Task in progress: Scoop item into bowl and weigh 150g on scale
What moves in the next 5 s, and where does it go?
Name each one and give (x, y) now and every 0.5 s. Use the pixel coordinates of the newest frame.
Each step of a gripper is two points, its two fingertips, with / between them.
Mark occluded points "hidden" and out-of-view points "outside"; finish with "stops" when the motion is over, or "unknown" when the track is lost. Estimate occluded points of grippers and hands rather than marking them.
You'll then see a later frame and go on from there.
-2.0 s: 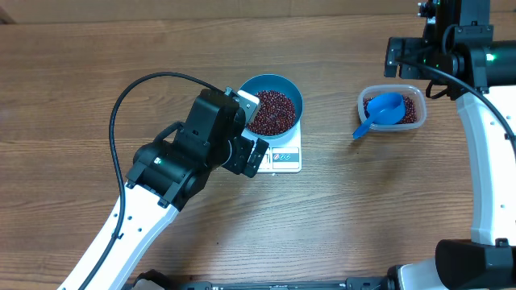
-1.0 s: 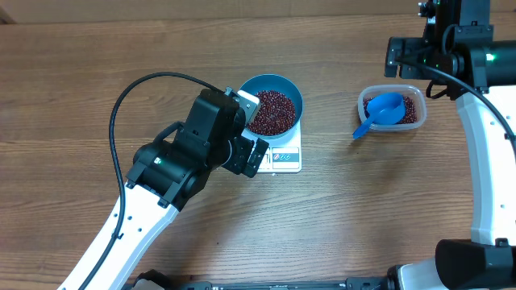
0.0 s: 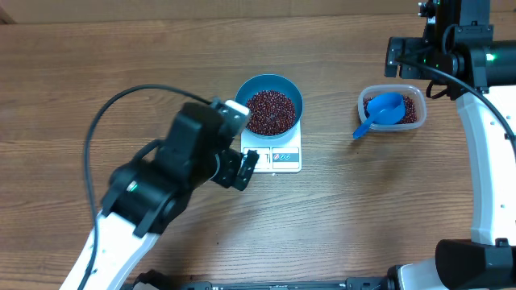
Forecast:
robot's left gripper: (212, 133)/(254, 154) (160, 127)/(207, 140) (139, 136)/(191, 152) (124, 157)/(180, 170) (118, 157)/(176, 170) (119, 156)/(177, 168) (126, 157)/(180, 168) (148, 164)/(191, 171) (149, 167)/(192, 173) stops

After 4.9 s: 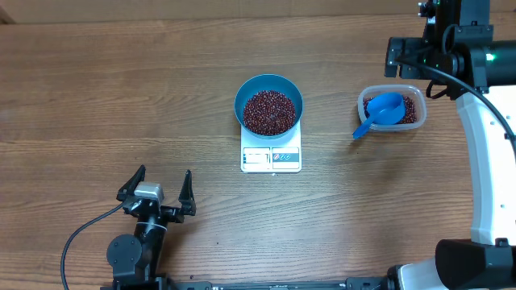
robot's left gripper: (146, 167)/(188, 172) (142, 168)/(185, 171) (133, 171)/(175, 168) (130, 173)/(170, 167) stops

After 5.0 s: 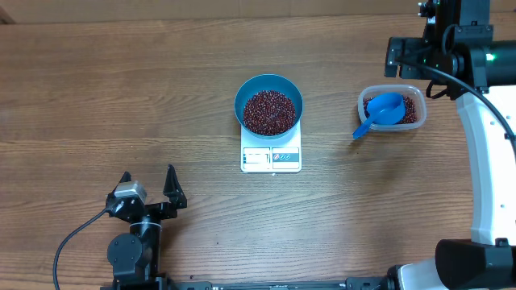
robot's right gripper: (392, 63)/(443, 61) (392, 63)/(443, 61) (391, 65)/(442, 62) (377, 24)/(426, 21) (373, 14)/(424, 8) (373, 33)/(424, 26) (368, 76)/(417, 66) (365, 123)/(412, 113) (359, 154)/(402, 145) (357, 168)/(398, 160) (361, 167)/(404, 159)

